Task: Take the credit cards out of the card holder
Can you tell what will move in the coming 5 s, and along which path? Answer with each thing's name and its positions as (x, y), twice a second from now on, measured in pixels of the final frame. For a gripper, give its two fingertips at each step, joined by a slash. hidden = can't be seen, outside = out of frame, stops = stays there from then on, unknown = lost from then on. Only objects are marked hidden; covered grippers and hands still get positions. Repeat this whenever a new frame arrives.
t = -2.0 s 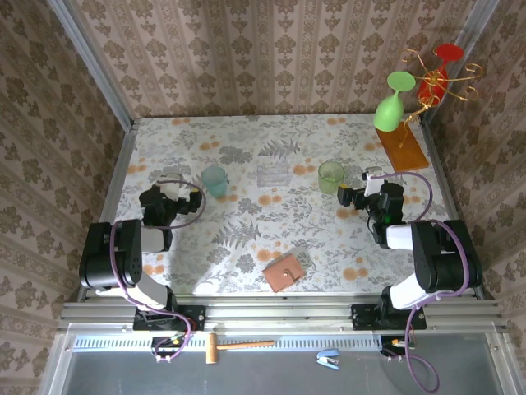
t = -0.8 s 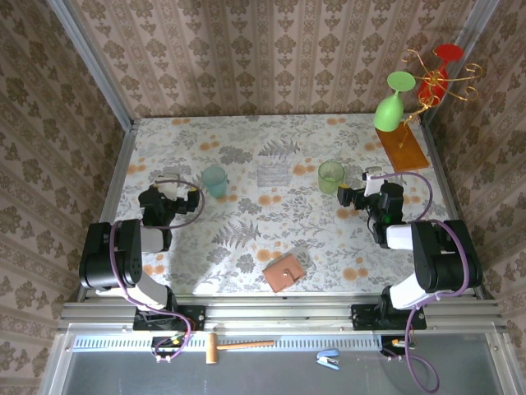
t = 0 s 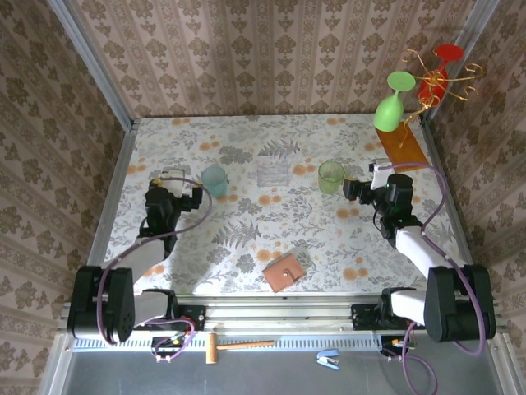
pink leather card holder: (284, 272) (284, 272) (284, 272) (284, 272) (283, 271) (279, 266) (275, 261) (271, 257) (267, 251) (268, 240) (268, 239)
robot's left gripper: (165, 179)/(195, 183) (185, 183)/(215, 186) (231, 211)/(255, 216) (258, 240)/(277, 246) (264, 252)/(278, 253) (251, 252)/(263, 250) (252, 251)/(263, 248) (256, 251)/(266, 249) (255, 249)/(265, 247) (258, 247)/(267, 244) (250, 244)/(261, 241)
robot's right gripper: (348, 178)/(373, 175) (330, 203)/(346, 203) (311, 235)/(324, 238) (293, 272)/(308, 275) (281, 281)/(295, 283) (275, 262)/(286, 265) (275, 256)/(285, 260) (276, 267)/(286, 271) (268, 251)/(276, 256) (274, 236)/(282, 240) (280, 228)/(290, 231)

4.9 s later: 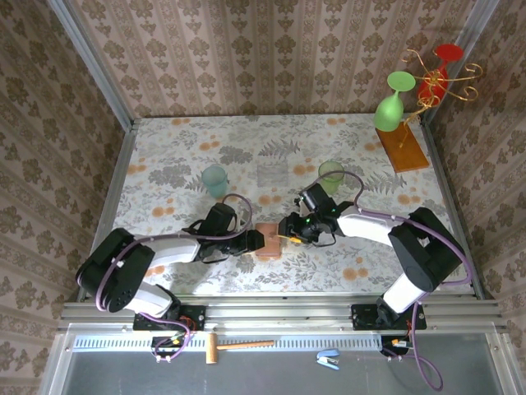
clear plastic tray: (273, 173) (273, 173) (273, 173) (273, 173) (273, 173) (276, 176) (275, 190) (271, 194) stops
robot's left gripper: (255, 246)/(265, 243) (237, 237)/(248, 234) (226, 241)/(238, 238) (220, 245)/(231, 240) (219, 245)/(231, 241) (219, 247)/(230, 242) (220, 246)/(231, 242) (222, 247)/(233, 243) (224, 248)/(235, 243) (239, 240)/(249, 236) (254, 229)/(261, 225)
robot's right gripper: (280, 233)/(289, 237) (279, 182)/(288, 184) (283, 154)/(290, 155) (283, 157)/(288, 157) (284, 160)/(288, 160) (288, 163)/(290, 163) (289, 178)/(291, 178) (285, 184)/(288, 184) (284, 181)/(290, 182) (279, 199)/(288, 200) (276, 235)/(283, 227)

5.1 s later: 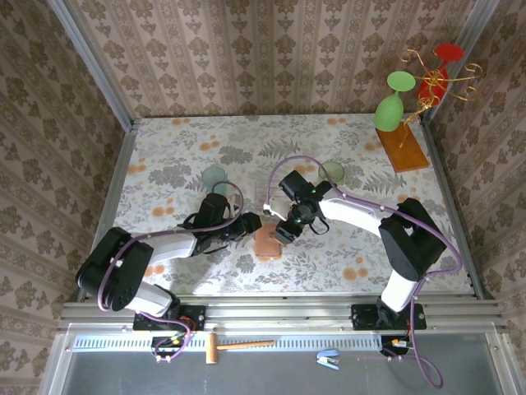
robot's left gripper: (255, 228)/(263, 223) (249, 226)/(255, 221) (236, 228)/(242, 223) (233, 230)/(240, 224) (244, 235)/(250, 230) (254, 235)/(258, 232) (254, 234)/(259, 231) (236, 227)/(241, 223) (234, 229)/(239, 225) stops
robot's right gripper: (278, 238)/(282, 229) (273, 242)/(274, 232) (274, 244)/(274, 234) (271, 238)/(271, 235) (270, 239)/(270, 239) (266, 246)/(266, 246) (264, 244)/(267, 235) (264, 238)/(276, 238) (262, 239)/(285, 242) (266, 243)/(287, 245) (278, 246)/(289, 248)

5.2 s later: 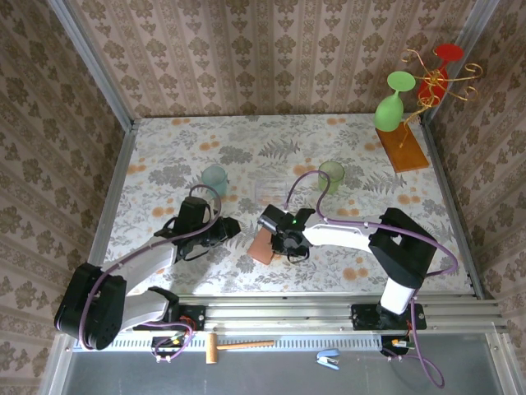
pink leather card holder: (266, 245) (267, 245) (266, 247) (261, 250) (259, 254) (268, 255) stops
robot's left gripper: (235, 231)/(240, 228) (236, 231)/(241, 228) (236, 230)/(241, 227) (239, 230)/(244, 227) (246, 229)/(251, 227) (261, 231)/(266, 229) (281, 241)/(286, 239) (286, 247)/(290, 246) (283, 249)/(287, 248) (281, 246)/(285, 244) (276, 240)/(280, 239)
robot's right gripper: (280, 248)/(287, 249) (282, 245)/(284, 245) (281, 241)/(282, 241) (268, 237)/(268, 237) (264, 238)/(265, 238) (298, 242)/(298, 242) (307, 251)/(307, 251) (301, 252)/(302, 252) (305, 251)/(311, 251) (294, 233)/(302, 234) (285, 245)/(290, 246)

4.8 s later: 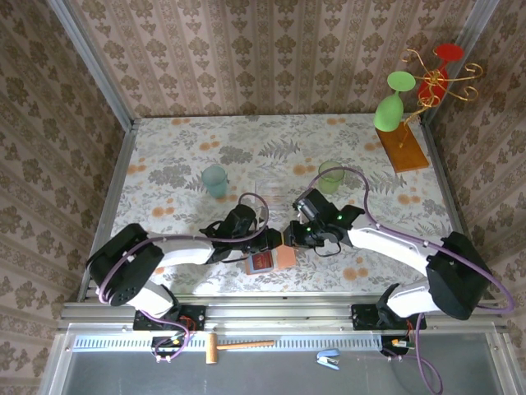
robot's left gripper: (279, 242)/(283, 240) (265, 246)/(269, 244) (256, 252)/(261, 251) (253, 254)/(258, 252) (253, 253)/(257, 251) (251, 251)/(255, 249) (251, 251)/(255, 249) (251, 251)/(255, 249) (252, 246)/(256, 244) (263, 247)/(267, 246) (263, 246)/(267, 244)
robot's right gripper: (286, 241)/(290, 242) (283, 245)/(288, 245) (262, 244)/(267, 244) (278, 248)/(283, 247) (291, 253)/(297, 252) (291, 254)/(294, 254) (289, 249)/(294, 249) (276, 245)/(280, 245) (274, 253)/(278, 253) (277, 253)/(280, 252) (280, 249)/(283, 249)

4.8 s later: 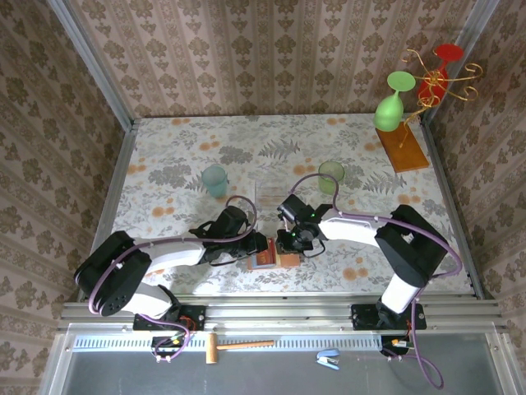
robot's left gripper: (263, 247)/(267, 245) (263, 244)/(267, 242) (263, 245)/(266, 244) (264, 245)/(266, 245) (262, 251)/(263, 250) (261, 251)/(263, 251) (261, 251)/(262, 251) (260, 250)/(261, 250) (258, 250)/(261, 249) (258, 251)/(260, 250) (256, 253)/(257, 253)
robot's right gripper: (280, 251)/(283, 251) (278, 243)/(282, 244) (270, 240)/(276, 242) (271, 244)/(274, 245) (271, 245)/(273, 246) (268, 247)/(272, 249) (271, 247)/(276, 249) (273, 242)/(278, 244) (275, 246)/(280, 248) (273, 246)/(278, 248) (271, 247)/(276, 249)

